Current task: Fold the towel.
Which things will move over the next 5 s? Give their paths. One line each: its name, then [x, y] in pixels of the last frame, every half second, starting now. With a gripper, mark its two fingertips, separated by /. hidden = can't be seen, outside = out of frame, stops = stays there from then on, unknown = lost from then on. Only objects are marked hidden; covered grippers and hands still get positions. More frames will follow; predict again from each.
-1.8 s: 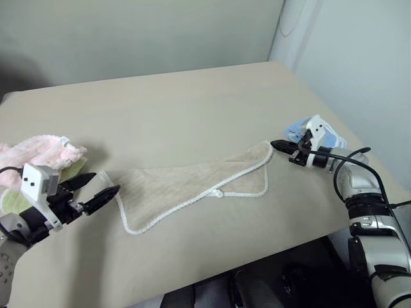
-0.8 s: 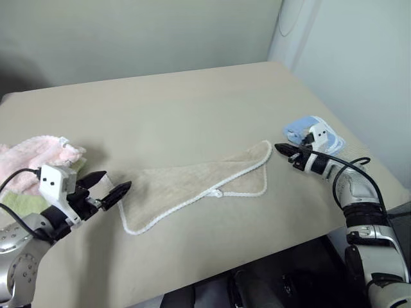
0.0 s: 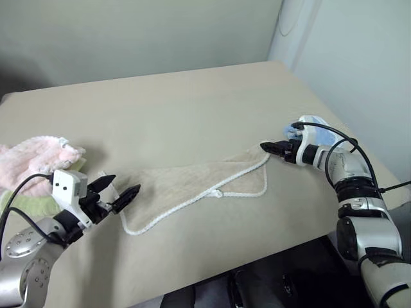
beige towel with white trim: [184, 186] [184, 186] [184, 186] [184, 186] [184, 186] [184, 186] [184, 186] [184, 186] [184, 186] [184, 186] [193, 177]
left gripper: [116, 175]/[141, 185] [119, 178]/[144, 187] [120, 180]/[144, 190] [121, 181]/[145, 193] [116, 183]/[136, 202] [123, 194]/[134, 221] [130, 203]/[139, 232] [131, 207]/[140, 236] [135, 208]/[140, 238] [140, 209]/[141, 240] [134, 178]/[135, 187]
right gripper: [260, 145]/[267, 144] [265, 142]/[279, 132] [268, 151]/[276, 135] [272, 161]/[272, 137] [280, 161]/[282, 136] [277, 158]/[279, 134] [270, 155]/[269, 136] [267, 149]/[265, 142] [267, 148]/[266, 143] [266, 146]/[266, 144] [271, 139]/[270, 137]

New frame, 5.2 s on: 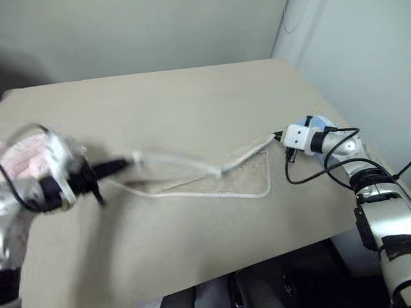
beige towel with white trim: [198, 173] [198, 107] [197, 117] [189, 160] [184, 157] [187, 156] [186, 157] [186, 157] [186, 157] [186, 157] [183, 158]
left gripper: [132, 160]/[132, 162] [115, 67]/[117, 70] [104, 114]/[105, 117] [101, 190]/[101, 192] [105, 151]/[105, 153] [123, 151]/[124, 153] [102, 143]/[122, 154] [96, 133]/[122, 145] [127, 131]/[151, 145] [138, 132]/[161, 147] [140, 134]/[163, 150]
right gripper: [273, 136]/[272, 133] [288, 78]/[288, 75] [280, 116]/[280, 113] [279, 161]/[279, 158] [265, 132]/[266, 128] [264, 137]/[265, 134] [266, 137]/[279, 125] [270, 133]/[284, 127] [269, 142]/[278, 154] [260, 144]/[266, 161] [254, 141]/[258, 155]

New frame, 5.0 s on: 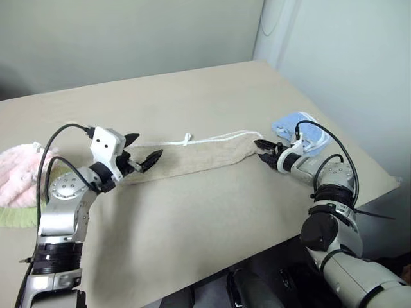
beige towel with white trim: [183, 158] [187, 158] [216, 153] [205, 156] [202, 157] [202, 157] [202, 157] [204, 157] [210, 156] [215, 155] [219, 155]
left gripper: [140, 134]/[163, 150] [139, 144]/[162, 158] [139, 144]/[162, 158] [145, 144]/[168, 158] [146, 148]/[170, 162] [147, 156]/[162, 164] [147, 166]/[153, 166] [152, 173]/[156, 165] [161, 168]/[166, 156] [166, 158]/[170, 149] [183, 149]/[185, 145]
right gripper: [254, 141]/[258, 155] [261, 146]/[263, 150] [283, 132]/[284, 134] [241, 145]/[243, 144] [222, 162]/[225, 158] [224, 162]/[227, 153] [227, 155]/[229, 152] [231, 136]/[232, 135] [236, 109]/[237, 107] [237, 108]/[237, 106] [242, 107]/[243, 106]

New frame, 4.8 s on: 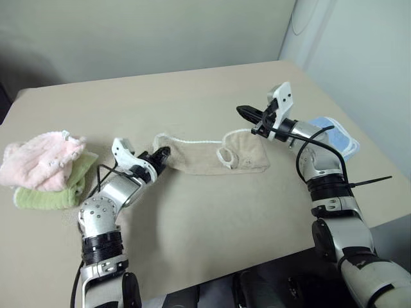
beige towel with white trim: [215, 155] [225, 154] [236, 154] [242, 153] [243, 154] [244, 154] [244, 154] [241, 153] [271, 139] [326, 116] [324, 134]
left gripper: [168, 151]/[170, 148] [206, 144]/[208, 140] [244, 137]/[246, 133] [260, 125]/[261, 122] [243, 146]/[245, 144] [226, 144]/[227, 143] [180, 140]/[182, 141] [153, 156]/[155, 157] [160, 161]/[162, 162] [173, 159]/[174, 160] [177, 162]/[179, 163]
right gripper: [236, 108]/[237, 107] [251, 105]/[252, 104] [267, 102]/[268, 101] [275, 102]/[277, 101] [253, 134]/[254, 133] [245, 149]/[247, 147] [252, 146]/[261, 141] [245, 150]/[260, 146] [276, 138]/[287, 136] [338, 113]/[340, 114] [329, 135]/[338, 133]

